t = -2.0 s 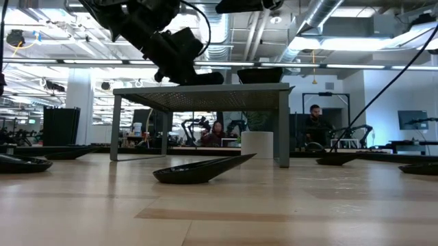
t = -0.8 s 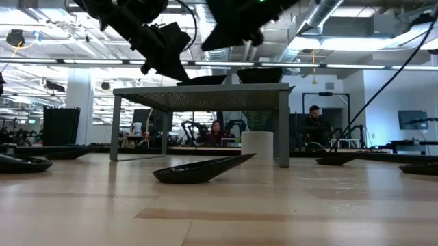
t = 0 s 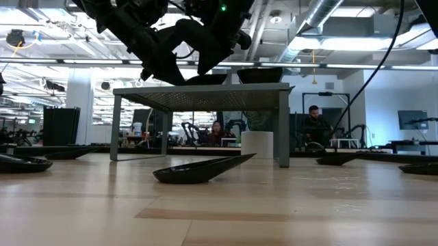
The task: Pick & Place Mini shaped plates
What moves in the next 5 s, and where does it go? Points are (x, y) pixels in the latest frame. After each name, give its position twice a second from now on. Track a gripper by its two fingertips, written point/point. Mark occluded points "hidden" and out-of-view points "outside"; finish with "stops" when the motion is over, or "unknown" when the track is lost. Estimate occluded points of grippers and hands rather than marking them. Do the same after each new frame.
black mini shaped dish: (203, 81) (207, 80) (208, 81) (207, 81) (207, 80) (203, 79) (203, 79) (203, 79) (199, 76) (195, 72) (192, 75)
robot's left gripper: (186, 86)/(186, 86) (188, 84)/(188, 84) (190, 81)/(190, 81) (196, 71)/(195, 70) (195, 84)/(194, 83) (195, 76)/(195, 75) (205, 76)/(206, 74) (207, 74)/(208, 74) (195, 43)/(195, 43) (198, 62)/(198, 62) (204, 60)/(204, 60)
robot's right gripper: (200, 73)/(200, 73) (208, 82)/(208, 82) (205, 66)/(205, 66) (232, 1)/(232, 1) outside stops

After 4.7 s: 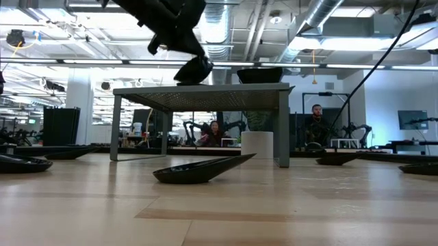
black mini shaped dish: (194, 71) (191, 78) (187, 85) (193, 85) (200, 84) (205, 83) stops
robot's left gripper: (204, 52)/(204, 52) (205, 67)/(205, 67) (201, 61)/(206, 59) (184, 84)/(184, 84) (192, 83)/(192, 83) (197, 75)/(197, 75) (199, 63)/(199, 62) (145, 5)/(143, 2) outside outside outside
robot's right gripper: outside outside outside outside outside outside outside outside outside (276, 40)/(276, 40) (262, 39)/(262, 39)

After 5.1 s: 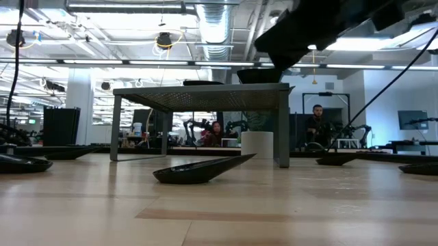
black mini shaped dish: hidden hidden hidden hidden hidden hidden hidden hidden (185, 29) (194, 48) (199, 64)
robot's left gripper: outside outside outside outside outside outside outside outside (166, 20)/(166, 20) (181, 71)/(181, 71) (188, 78)/(190, 76)
robot's right gripper: (255, 45)/(255, 45) (246, 57)/(246, 57) (244, 51)/(244, 51) (237, 34)/(237, 34) (240, 36)/(240, 36) stops

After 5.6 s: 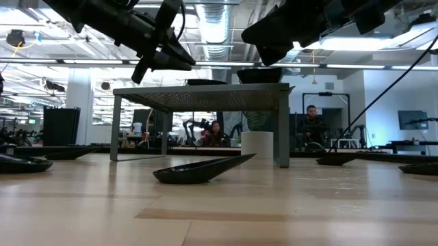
black teardrop mini plate: (201, 170) (201, 170) (201, 170) (201, 170) (201, 170) (201, 170) (201, 170) (201, 170) (201, 169) (194, 144) (184, 105)
robot's left gripper: (191, 67)/(194, 62) outside (59, 28)/(40, 2) (84, 85)/(72, 73) (93, 71)/(81, 61) (95, 69)/(83, 59) (110, 73)/(101, 64) (117, 75)/(109, 67) (117, 75)/(109, 67) (117, 75)/(109, 67) (83, 18)/(68, 1)
robot's right gripper: (243, 37)/(243, 37) (234, 21)/(234, 21) outside/(235, 3) outside outside (258, 4)/(256, 20) (231, 25)/(229, 36) (197, 142)/(197, 141) (202, 177)/(200, 171) (199, 175)/(199, 174) (173, 80)/(173, 80)

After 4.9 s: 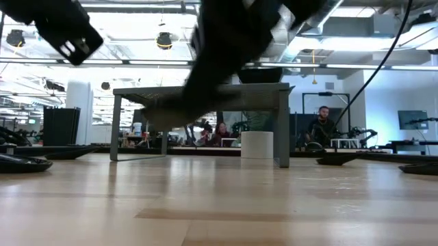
black teardrop mini plate: (186, 111) (176, 82) (165, 54) (162, 78) hidden hidden hidden hidden hidden hidden hidden
robot's left gripper: (90, 33)/(76, 18) outside outside outside outside outside outside (97, 26)/(85, 14) (98, 27)/(86, 14) (99, 25)/(87, 12) (102, 24)/(92, 12)
robot's right gripper: (181, 110)/(181, 110) (152, 26)/(152, 26) (165, 57)/(165, 57) (164, 79)/(164, 79) (165, 90)/(163, 89) (160, 76)/(158, 74) outside outside outside (419, 119)/(418, 120) (418, 135)/(416, 136)

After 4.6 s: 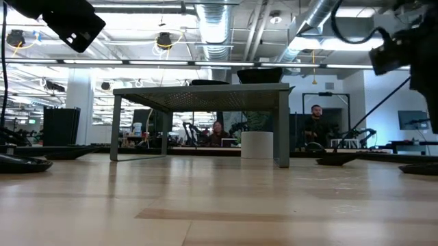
black teardrop mini plate: (426, 169) (426, 169) (426, 169) (435, 171) hidden hidden (162, 41) (161, 71) (163, 78) hidden hidden
robot's left gripper: (100, 25)/(89, 12) (103, 23)/(92, 11) (103, 21)/(92, 9) (103, 20)/(93, 8) (103, 20)/(92, 8) outside outside outside outside outside outside
robot's right gripper: (437, 134)/(437, 134) (420, 143)/(418, 144) (437, 180)/(432, 175) outside (374, 21)/(374, 22) outside (164, 41)/(164, 41) (161, 74)/(161, 74) (163, 83)/(163, 82) (162, 84)/(159, 80) outside

